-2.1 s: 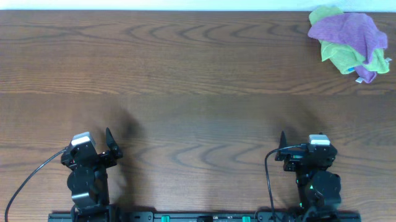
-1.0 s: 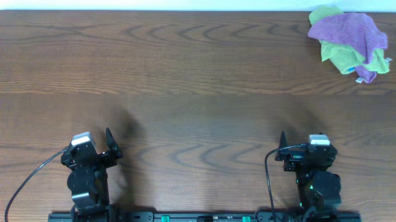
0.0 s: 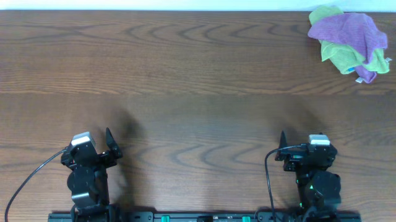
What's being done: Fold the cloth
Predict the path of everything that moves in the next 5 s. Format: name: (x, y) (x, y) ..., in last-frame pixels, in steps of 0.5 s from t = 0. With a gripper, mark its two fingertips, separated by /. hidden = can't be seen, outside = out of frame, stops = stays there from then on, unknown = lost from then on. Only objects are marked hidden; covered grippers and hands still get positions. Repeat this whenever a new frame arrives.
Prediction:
purple cloth: (351, 31) (351, 31) (351, 31) (351, 31) (351, 31) (351, 31) (350, 30) (349, 29) (349, 41) (334, 83) (308, 116)
robot's right gripper: (283, 133)/(318, 134) (293, 118)/(331, 119) (322, 75)/(361, 84) (346, 31)/(380, 40) (371, 40)/outside (364, 52)/(388, 65) (376, 51)/(378, 52) (386, 22)/(386, 22) (377, 15)/(377, 15) outside (348, 96)/(349, 96)

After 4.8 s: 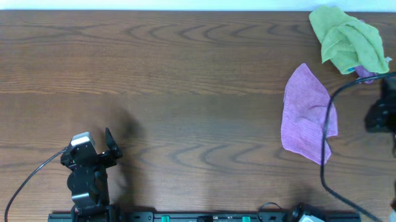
purple cloth: (308, 116) (308, 116) (308, 116) (308, 116) (307, 111) (306, 103) (290, 95) (253, 88) (241, 95) (234, 86) (212, 101)
robot's right gripper: (379, 80)/(379, 80) (311, 112)/(332, 118) (300, 128)/(321, 137) (313, 141)/(336, 153) (312, 150)/(319, 155) (315, 122)/(315, 122) (270, 71)/(270, 71) (236, 48)/(236, 48) (253, 79)/(253, 79) (251, 80)/(251, 80) (218, 71)/(218, 70)

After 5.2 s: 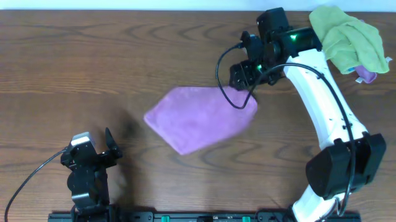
purple cloth: (201, 117) (207, 123) (207, 123) (207, 123) (206, 122) (201, 116) (193, 106) (186, 110) stops
robot's right gripper: (231, 85)/(257, 78) (231, 87)/(257, 77) (230, 98)/(230, 98) (213, 98)/(213, 98) (212, 101)/(212, 101) (202, 89)/(202, 89) (189, 80)/(189, 80) (168, 87)/(168, 87) (171, 83)/(171, 83) (209, 80)/(224, 68) (241, 83)/(256, 76)

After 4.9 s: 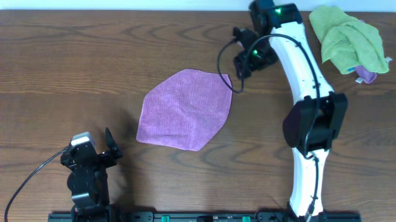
purple cloth: (186, 110) (186, 110) (186, 110) (186, 110) (189, 107) (204, 93) (210, 88) stops
robot's left gripper: (76, 139)/(107, 129) (76, 139)/(107, 129) (76, 139)/(107, 129) (76, 139)/(107, 129) (76, 139)/(107, 129) (76, 139)/(107, 129) (76, 139)/(107, 129) (76, 139)/(107, 129) (76, 139)/(107, 129) (101, 134)/(126, 127) (130, 139)/(135, 127)
robot's right gripper: (240, 78)/(256, 69) (229, 87)/(241, 81) (225, 85)/(233, 79) (222, 85)/(230, 80) (225, 79)/(225, 79) (240, 58)/(240, 58) (230, 54)/(254, 43) (249, 56)/(276, 42) (273, 64)/(310, 47) (277, 133)/(313, 118) (273, 138)/(308, 121)

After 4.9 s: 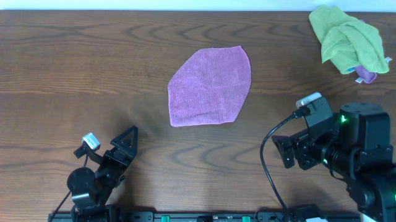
robot's left gripper: (129, 139)/(135, 127) (130, 133)/(139, 126) (135, 105)/(151, 98) (146, 82)/(168, 78) (156, 87)/(178, 84) (162, 90)/(182, 88) (170, 83)/(190, 81) (186, 66)/(203, 63) (205, 62)/(221, 61) (176, 74)/(195, 70) (167, 82)/(189, 80)
robot's right gripper: (273, 138)/(308, 121) (272, 135)/(307, 118) (268, 125)/(301, 109) (288, 161)/(329, 145) (291, 164)/(332, 149) (291, 164)/(332, 150) (291, 164)/(332, 150) (292, 162)/(333, 148) (294, 160)/(337, 148) (297, 159)/(340, 148) (297, 159)/(341, 147)

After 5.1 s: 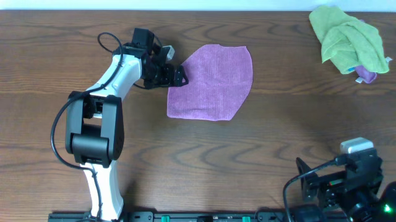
purple cloth: (210, 83) (210, 83) (210, 83) (216, 83) (217, 83) (218, 75) (210, 68) (191, 57) (191, 54) (198, 49) (205, 46)
robot's left gripper: (165, 84)/(187, 83) (160, 103)/(180, 102) (164, 112)/(182, 110) (187, 117)/(190, 117) (181, 108)/(182, 108) (178, 81)/(179, 81) (171, 50)/(171, 50) (169, 29)/(169, 29) (169, 28)/(170, 28) (186, 15)/(186, 15) (221, 14)/(221, 15)
robot's right gripper: (297, 158)/(341, 147) (304, 151)/(349, 144) (307, 149)/(353, 143) (308, 147)/(355, 141) (309, 146)/(355, 141) (274, 132)/(309, 127) (242, 123)/(267, 117) (231, 120)/(252, 111) (204, 126)/(222, 112) (226, 114)/(246, 106) (263, 109)/(287, 104)

